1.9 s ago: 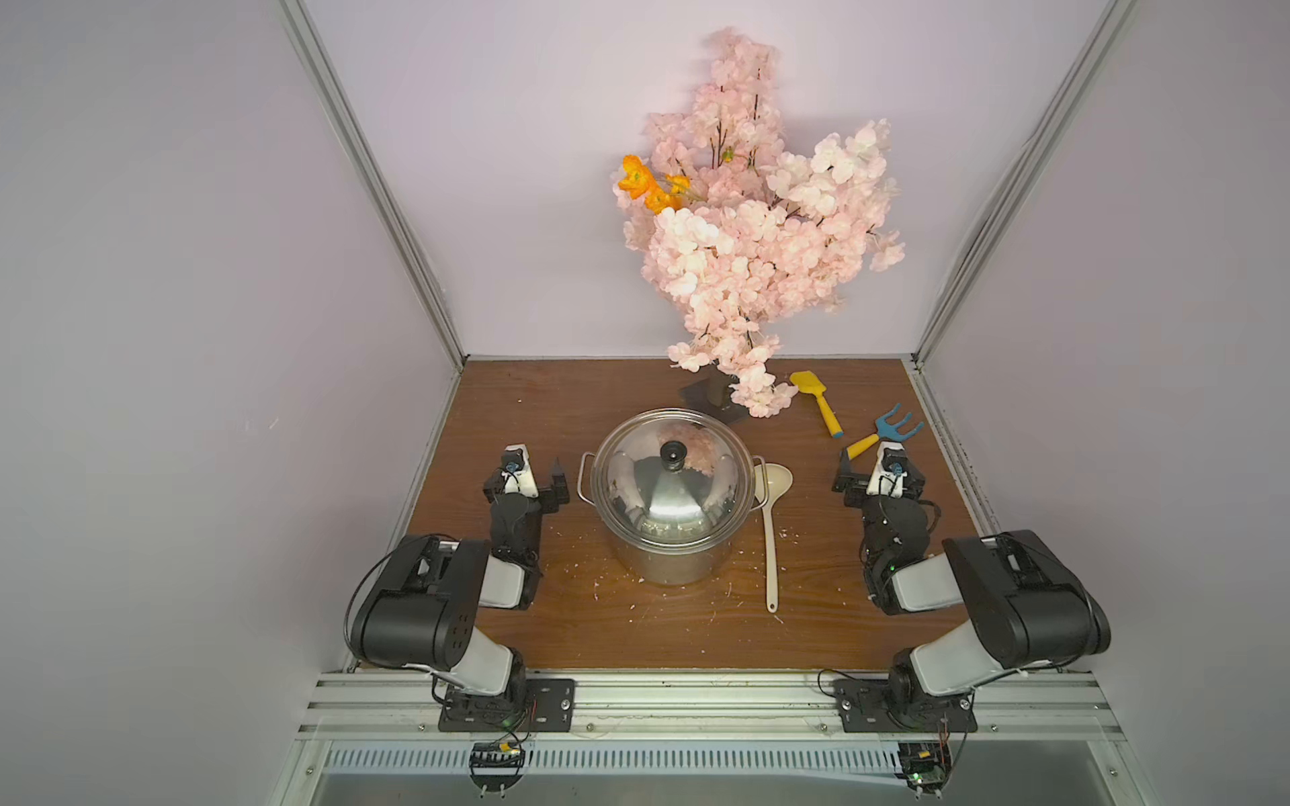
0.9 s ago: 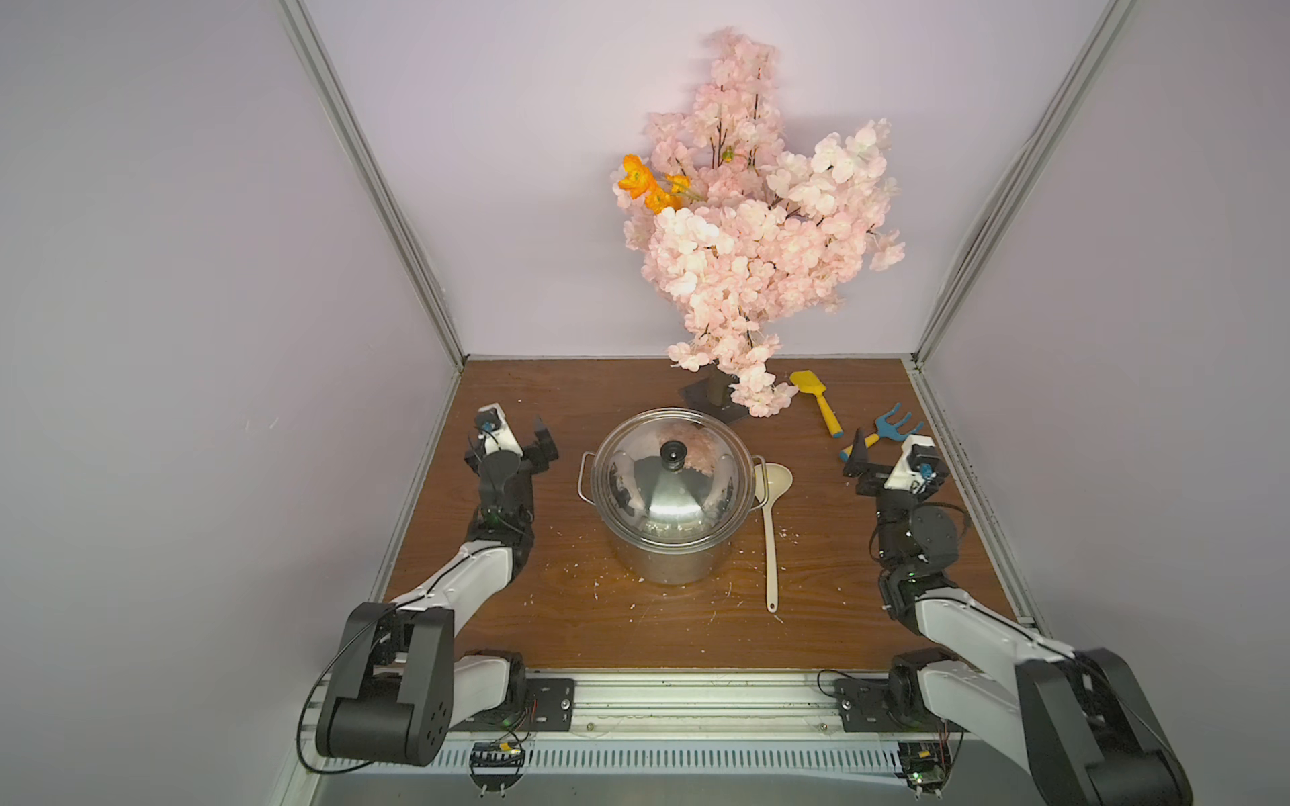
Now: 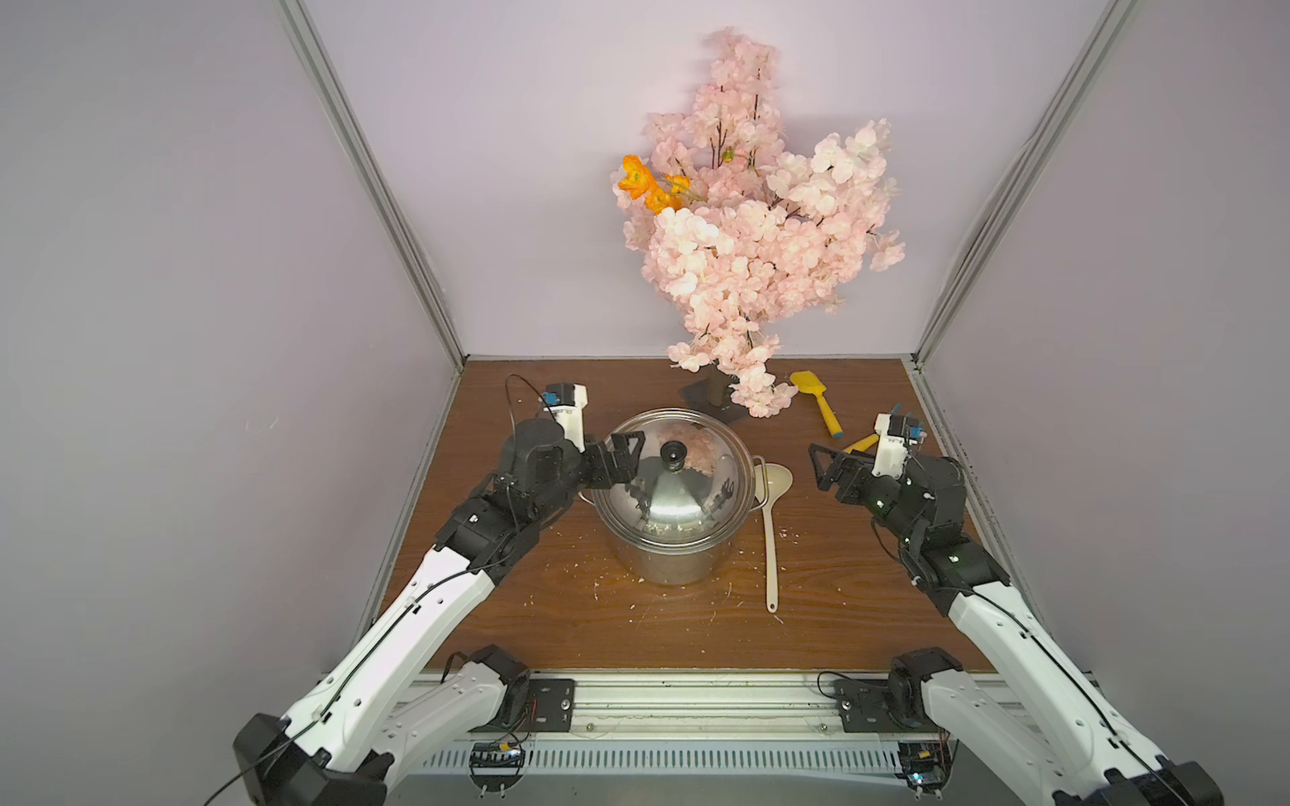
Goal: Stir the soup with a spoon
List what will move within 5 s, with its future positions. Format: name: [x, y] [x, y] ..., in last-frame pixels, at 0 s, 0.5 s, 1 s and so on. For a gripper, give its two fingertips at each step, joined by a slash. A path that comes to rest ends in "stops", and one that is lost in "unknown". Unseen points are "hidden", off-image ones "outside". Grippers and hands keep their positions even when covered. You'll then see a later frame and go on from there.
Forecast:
steel lid with black knob: [673, 480] [673, 480] [673, 480] [673, 480] [673, 478] [672, 476] [662, 467] [627, 450] [528, 421] [512, 442] [518, 475]
left gripper: [629, 441]/[645, 433] [677, 461]/[699, 457] [667, 453]/[696, 457] [668, 450]/[687, 454] [669, 448]/[685, 452] [667, 445]/[683, 449] [655, 434]/[672, 438] [620, 415]/[636, 418] [512, 392]/[528, 392] [495, 415]/[511, 415] [502, 449]/[518, 449]
right gripper: [810, 445]/[831, 453] [798, 459]/[820, 467] [797, 461]/[819, 467] [798, 461]/[820, 469] [798, 463]/[820, 469] [800, 463]/[822, 472] [801, 464]/[822, 472] [802, 465]/[822, 472] [800, 465]/[822, 473] [797, 482]/[817, 490] [792, 504]/[810, 512]

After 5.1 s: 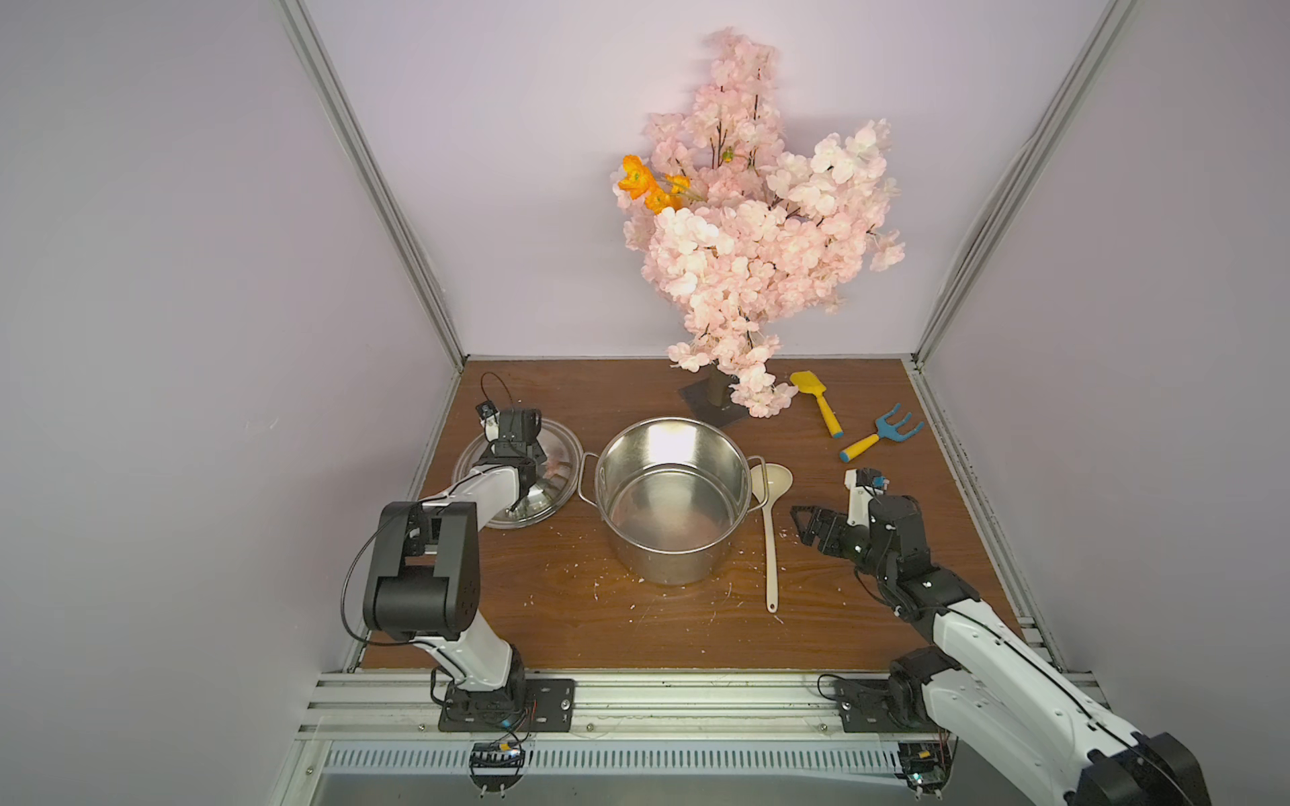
cream plastic ladle: [770, 522] [770, 522] [769, 521] [767, 515] [783, 490] [790, 462] [726, 466] [685, 472] [680, 455] [666, 442] [658, 443]
left gripper: [502, 447]/[518, 447] [497, 436]/[539, 436] [501, 420]/[540, 418] [529, 429]/[561, 427] [587, 433]/[606, 430] [682, 467]/[696, 460] [721, 511]/[733, 499] [699, 506]/[712, 486] [691, 482]/[697, 474] [679, 467]/[685, 458] [674, 464]/[678, 456]
right gripper: [790, 508]/[808, 516] [772, 534]/[791, 538] [758, 546]/[777, 546] [763, 537]/[775, 537] [779, 520]/[791, 521] [781, 497]/[790, 505] [731, 504]/[735, 512] [700, 508]/[701, 516] stops

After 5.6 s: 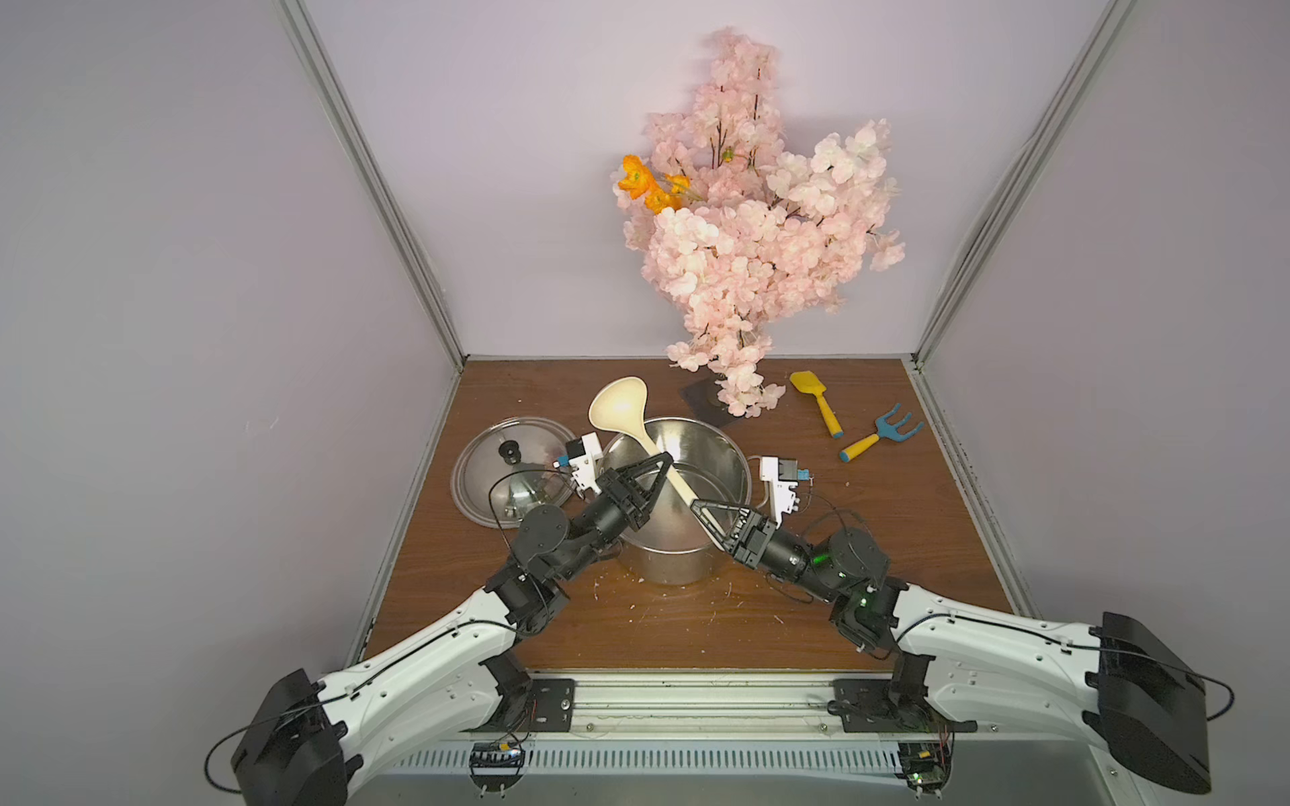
cream plastic ladle: [649, 445] [648, 442] [656, 425] [675, 413] [684, 436] [678, 463] [659, 498] [679, 478] [660, 488] [667, 498] [676, 490]
left gripper: [667, 461]/[669, 453] [664, 459]/[666, 450] [652, 456]/[655, 442] [610, 453]/[618, 436] [576, 462]/[583, 448] [583, 477]/[587, 463] stops
right gripper: [695, 502]/[693, 510] [683, 500]/[682, 508] [688, 485]/[690, 493] [712, 463]/[716, 472] [719, 464]/[720, 472] [700, 476]/[700, 484] [675, 504]/[671, 512] [690, 487]/[686, 495] [671, 498]/[667, 506] [679, 508]/[675, 516] [685, 500]/[681, 508]

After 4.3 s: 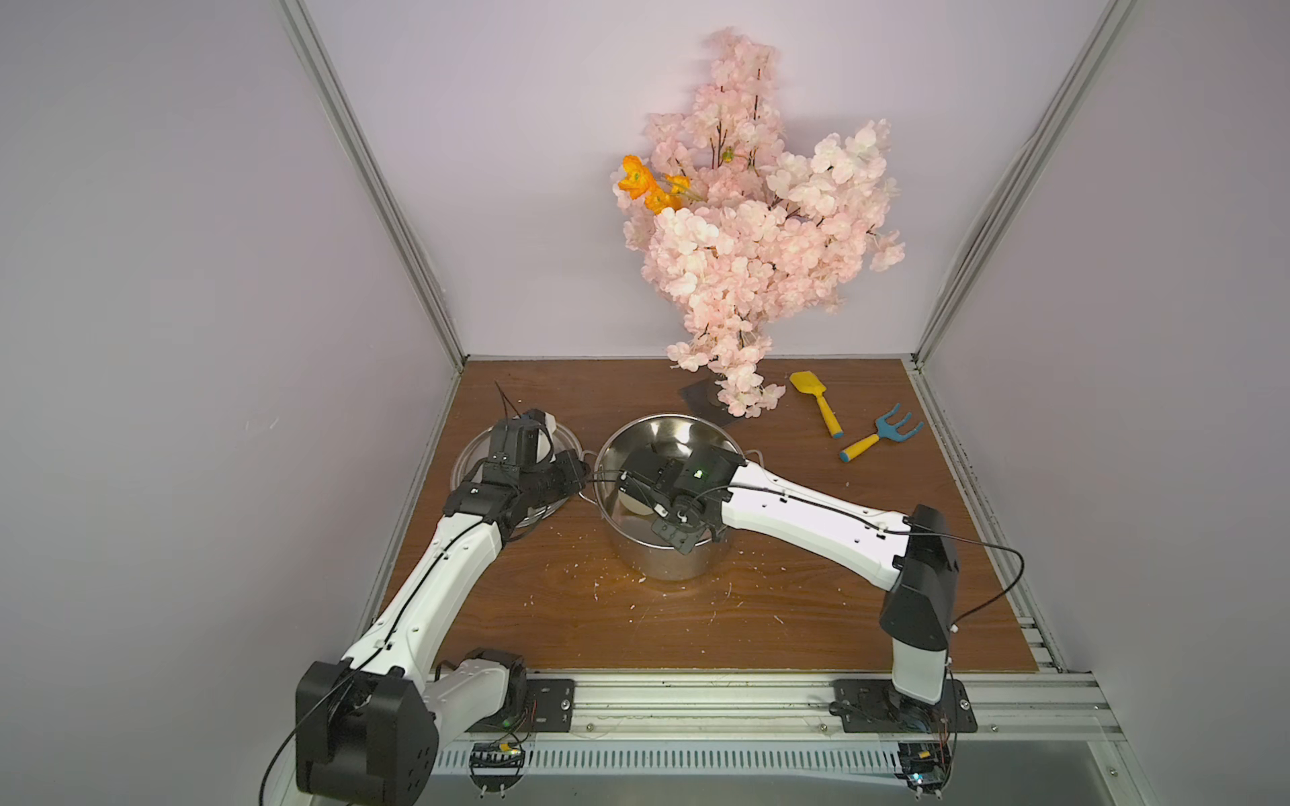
cream plastic ladle: [651, 506] [691, 486] [653, 496] [649, 502] [654, 508] [659, 514] [662, 494] [662, 487] [659, 491] [651, 506] [696, 503]
right gripper: [665, 516]/[661, 524] [699, 496]/[695, 504] [662, 506]/[658, 514] [660, 513]/[656, 521] [665, 519]/[661, 527] [671, 526]/[667, 534] [673, 504]/[669, 512] [672, 498]/[668, 506] [671, 501]/[667, 509] [663, 516]/[659, 524] [706, 514]/[701, 522]

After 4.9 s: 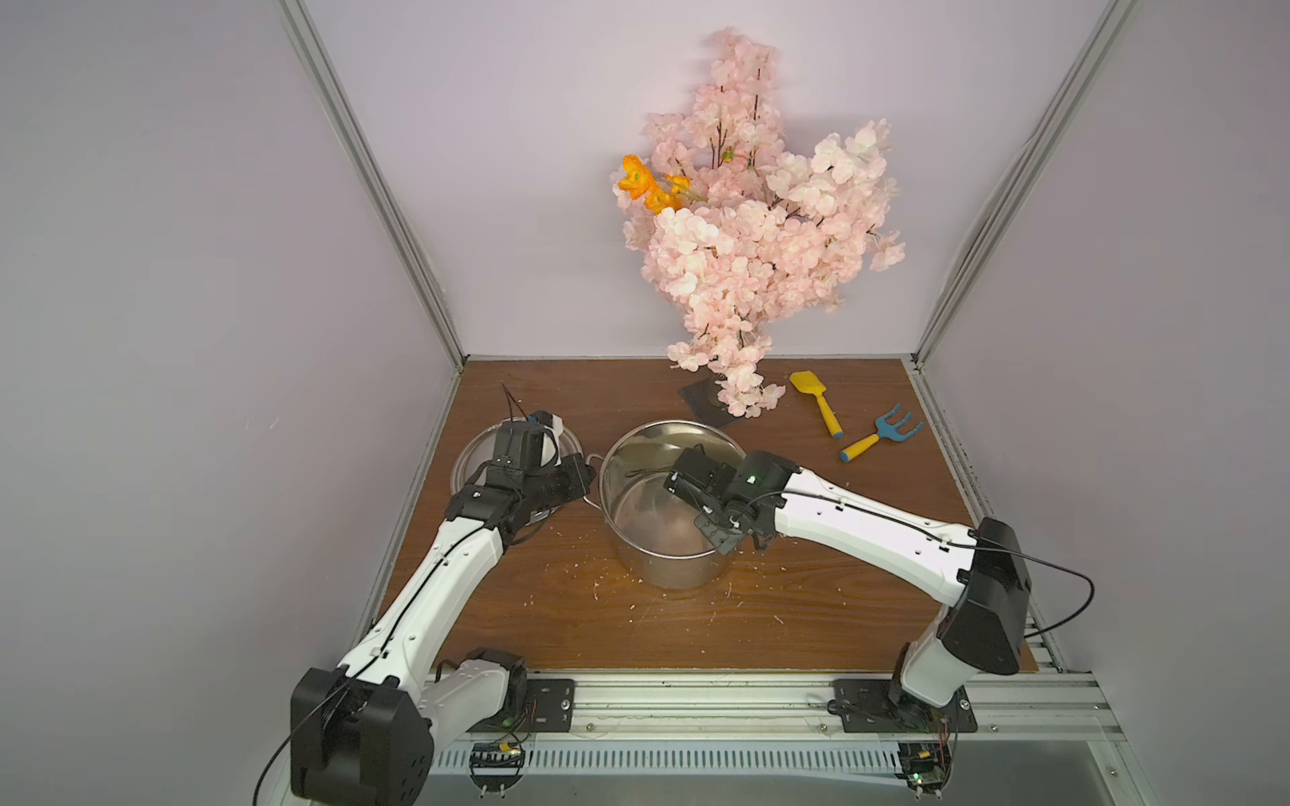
cream plastic ladle: [703, 506] [667, 490] [709, 502] [675, 486] [693, 508] [670, 499] [689, 497] [686, 490] [682, 486] [710, 474] [800, 458]
left gripper: [591, 478]/[595, 469] [591, 478]/[595, 469] [593, 478]/[597, 469] [593, 478]/[597, 469] [593, 478]/[597, 469] [594, 478]/[598, 469] [595, 478]/[599, 469] [596, 478]/[600, 469] [599, 479]/[604, 467] [599, 466]/[607, 450] [596, 453]/[606, 437]
right gripper: [712, 518]/[707, 526] [681, 500]/[677, 508] [722, 514]/[718, 522] [689, 496]/[685, 504] [709, 520]/[705, 528] [687, 510]/[683, 518] [704, 507]/[700, 515] [702, 502]/[698, 510] [709, 505]/[703, 513] [754, 513]/[747, 520] [831, 519]/[821, 522]

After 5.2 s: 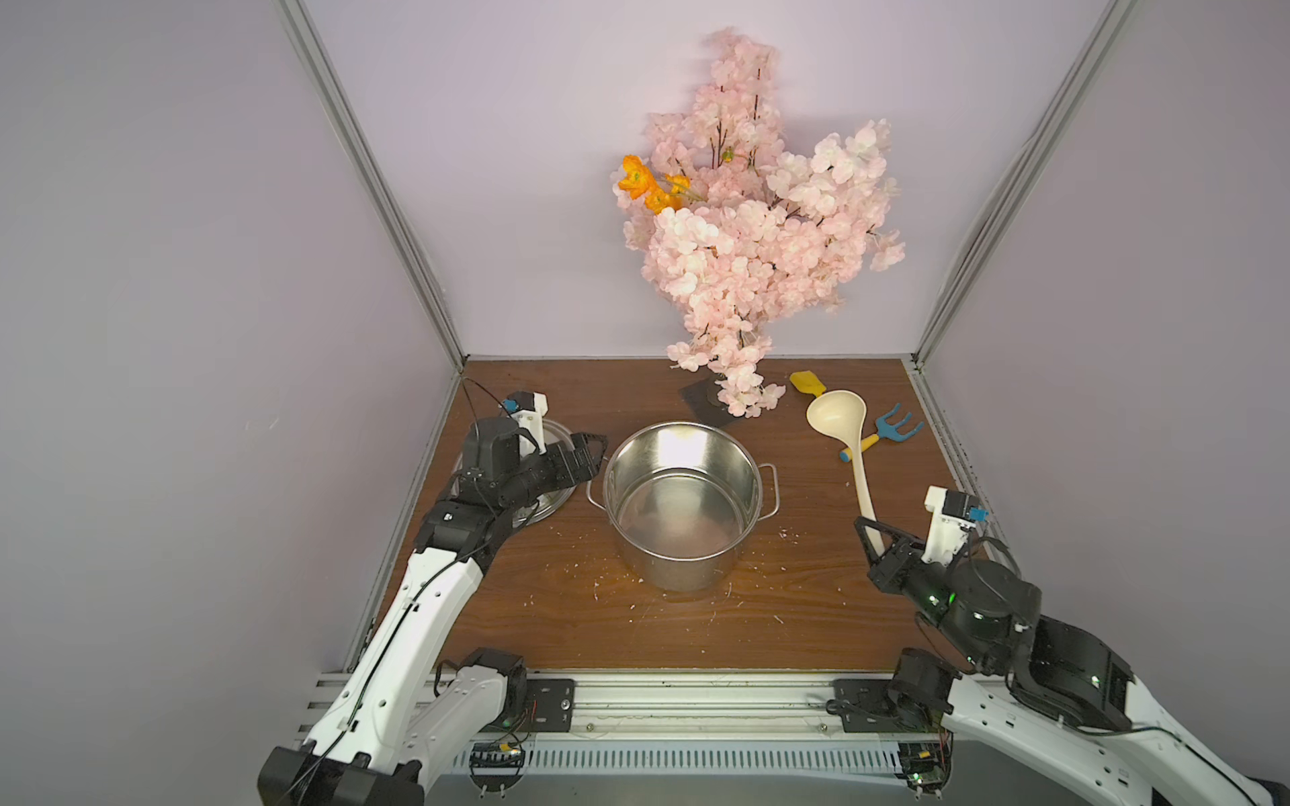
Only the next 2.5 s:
cream plastic ladle: [851, 453] [822, 494] [811, 515] stops
left gripper: [595, 449]/[605, 435] [596, 456]/[608, 444] [595, 461]/[607, 449] [575, 465]/[597, 455] [543, 468]/[582, 461] [511, 470]/[567, 467]
right gripper: [869, 522]/[857, 522] [837, 540]/[825, 542] [816, 553]/[800, 555] [822, 538]/[820, 540] [844, 504]/[870, 508] [866, 471]/[919, 475]

